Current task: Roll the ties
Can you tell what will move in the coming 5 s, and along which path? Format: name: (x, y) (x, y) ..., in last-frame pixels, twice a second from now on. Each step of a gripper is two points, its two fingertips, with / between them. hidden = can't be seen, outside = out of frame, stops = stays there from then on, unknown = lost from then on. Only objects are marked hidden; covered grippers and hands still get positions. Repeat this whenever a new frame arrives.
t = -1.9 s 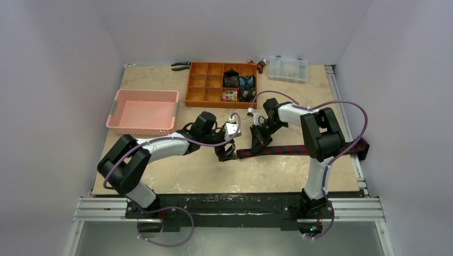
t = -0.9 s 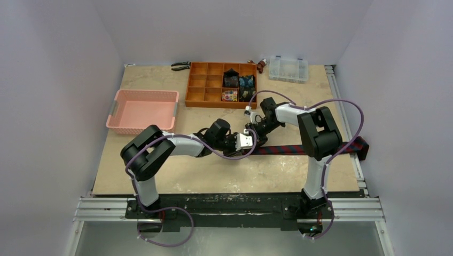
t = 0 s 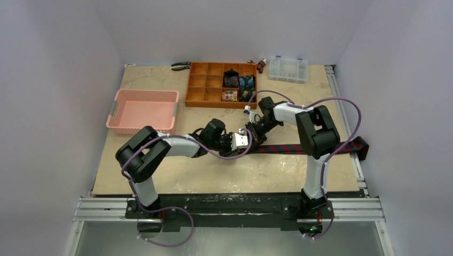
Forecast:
robot's left gripper: (237, 149)/(237, 154) (235, 149)/(236, 157) (239, 148)/(241, 153) (246, 148)/(247, 153) (242, 147)/(244, 158) (238, 148)/(240, 154) (238, 149)/(240, 154) (246, 148)/(247, 152) (245, 148)/(246, 151) (245, 147)/(246, 149) (244, 145)/(246, 154)

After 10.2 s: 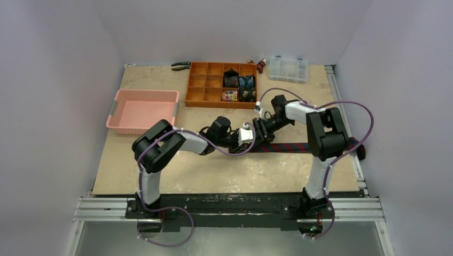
robot's left gripper: (247, 147)/(248, 151) (246, 146)/(247, 152) (236, 144)/(238, 154) (246, 143)/(248, 151) (251, 147)/(252, 151) (251, 147)/(251, 151) (251, 147)/(251, 152) (251, 147)/(251, 151) (251, 146)/(251, 152) (250, 143)/(251, 154) (253, 149)/(254, 154)

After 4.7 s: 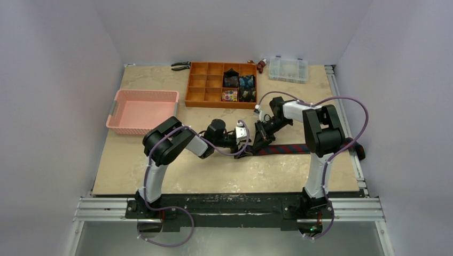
robot's left gripper: (251, 143)/(253, 154) (250, 147)/(251, 152) (247, 142)/(248, 147) (246, 143)/(247, 147) (244, 144)/(245, 149) (244, 143)/(245, 153) (244, 144)/(245, 148) (244, 144)/(245, 148) (243, 142)/(245, 152) (247, 143)/(248, 152) (250, 143)/(250, 154)
robot's right gripper: (254, 151)/(254, 151) (251, 148)/(251, 148) (251, 143)/(255, 144) (244, 142)/(247, 143) (245, 145)/(245, 145) (246, 147)/(246, 147) (247, 147)/(247, 147) (246, 143)/(251, 144) (248, 145)/(248, 145) (251, 150)/(251, 150) (250, 149)/(250, 149)

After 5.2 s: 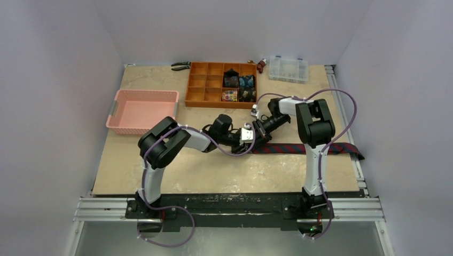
robot's left gripper: (251, 146)/(251, 152) (248, 144)/(249, 153) (248, 146)/(249, 151) (244, 144)/(244, 148) (243, 144)/(244, 149) (238, 139)/(241, 153) (251, 142)/(252, 152) (248, 145)/(248, 149) (242, 147)/(244, 156) (243, 146)/(244, 156) (245, 147)/(245, 151)

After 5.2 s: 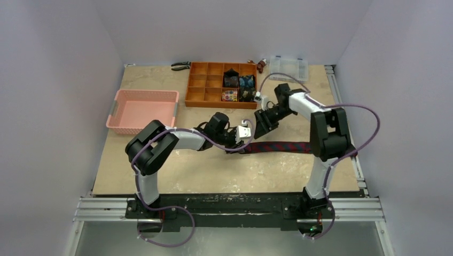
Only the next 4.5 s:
robot's right gripper: (254, 138)/(259, 135) (261, 139)/(264, 123) (254, 149)/(254, 134) (257, 151)/(257, 135) (257, 149)/(256, 142) (258, 150)/(258, 148) (260, 155)/(258, 148) (268, 133)/(273, 116) (254, 138)/(258, 137) (247, 145)/(249, 146)

